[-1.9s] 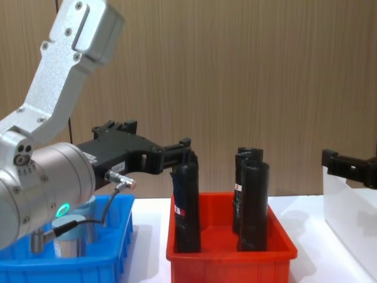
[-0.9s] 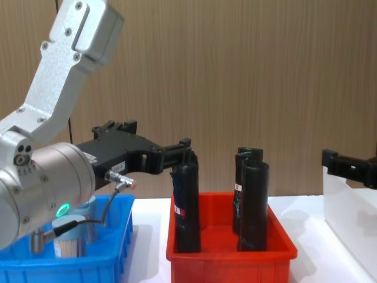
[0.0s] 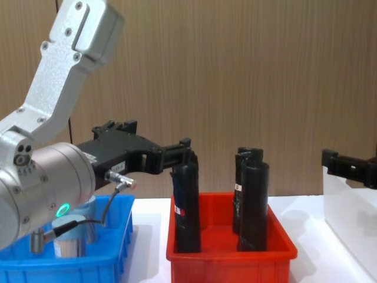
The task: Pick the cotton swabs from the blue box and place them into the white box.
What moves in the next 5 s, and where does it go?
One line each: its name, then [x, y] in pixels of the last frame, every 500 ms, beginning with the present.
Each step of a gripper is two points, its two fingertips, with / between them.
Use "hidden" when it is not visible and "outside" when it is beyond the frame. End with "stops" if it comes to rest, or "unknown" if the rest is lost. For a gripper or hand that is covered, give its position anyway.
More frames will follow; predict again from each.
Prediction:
left gripper: [186, 146]/[132, 127] [185, 147]/[131, 129] [157, 161]/[103, 144] [126, 174]/[74, 162] [103, 187]/[53, 179] [95, 199]/[48, 193] [88, 207]/[45, 203] [88, 214]/[47, 209] [88, 220]/[48, 215] [89, 222]/[52, 217] [90, 221]/[59, 218]

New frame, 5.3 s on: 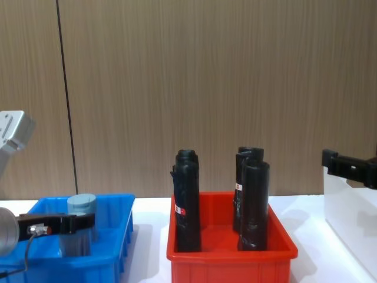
cotton swab jar with blue lid: [75, 238] [86, 194] [109, 152] [141, 111] [188, 91] [220, 79] [251, 67] [266, 62] [269, 60] stops
left gripper: [90, 221]/[64, 219] [101, 174]/[74, 172] [123, 130]/[97, 127] [154, 88]/[128, 83] [199, 59]/[174, 60] [229, 43]/[202, 47] [259, 26]/[231, 34] [272, 18]/[244, 27] [274, 16]/[247, 26] stops
right gripper: [327, 158]/[376, 150] [327, 158]/[376, 150] [327, 158]/[376, 150] [327, 158]/[376, 150] [327, 158]/[376, 150] [323, 155]/[375, 144] [320, 151]/[373, 138] [308, 138]/[360, 121] [291, 120]/[340, 96] [274, 105]/[323, 80] [263, 99]/[311, 75]

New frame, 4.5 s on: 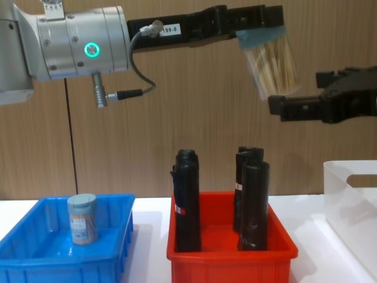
cotton swab jar with blue lid: [269, 60] [269, 60] [268, 60] [267, 60] [265, 59] [273, 62] [307, 80] [342, 97] [371, 112] [376, 117] hidden
right gripper: [274, 105]/[323, 80] [263, 99]/[311, 75] [253, 93]/[299, 71] [254, 86]/[290, 69] [255, 83]/[282, 69] [263, 85]/[289, 71] [298, 102]/[320, 89] [333, 119]/[352, 106] [361, 133]/[376, 120] outside outside

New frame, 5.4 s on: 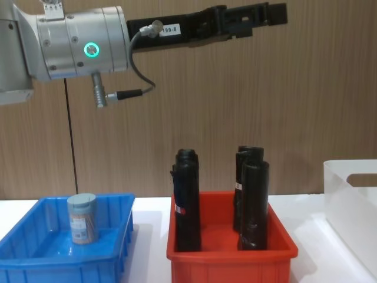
left gripper: [279, 14]/[245, 30] [279, 14]/[245, 30] [278, 20]/[243, 34] [264, 66]/[224, 68] [246, 100]/[203, 93] [226, 123]/[179, 111] [206, 138]/[155, 121] [194, 144]/[141, 125] [187, 145]/[133, 126] stops
right gripper: outside outside outside [376, 175]/[376, 171] [352, 171]/[376, 165] [333, 162]/[376, 155] [327, 158]/[376, 150] [327, 158]/[376, 150] [327, 158]/[376, 150] [327, 158]/[376, 150] [318, 148]/[369, 139]

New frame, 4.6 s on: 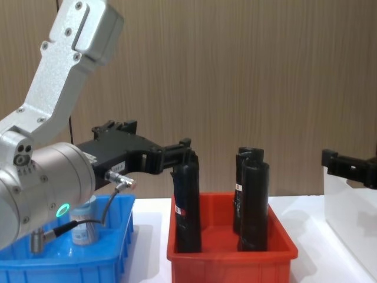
right gripper: [327, 158]/[376, 150] [316, 145]/[367, 137] [306, 133]/[356, 123] [281, 127]/[322, 119] [263, 135]/[296, 130] [256, 144]/[285, 141] [252, 150]/[279, 148] [250, 157]/[277, 156] [252, 163]/[279, 160] [252, 164]/[280, 163] [250, 162]/[277, 162]

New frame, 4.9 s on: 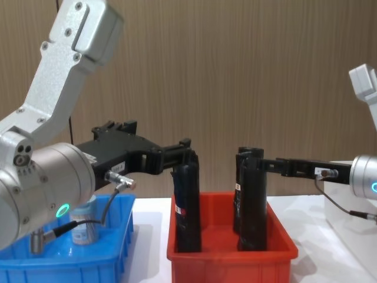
black garbage bag roll: [253, 206] [254, 207] [254, 208] [254, 208] [254, 208] [254, 208] [255, 208] [255, 208] [258, 200] [272, 165] [285, 129]
right gripper: [250, 165]/[277, 164] [250, 153]/[276, 153] [250, 148]/[275, 147] [248, 158]/[274, 153] [246, 171]/[273, 163] [246, 175]/[274, 165] [246, 176]/[272, 167] [246, 177]/[268, 167] [249, 169]/[268, 161] [264, 132]/[283, 124] [279, 95]/[298, 87]

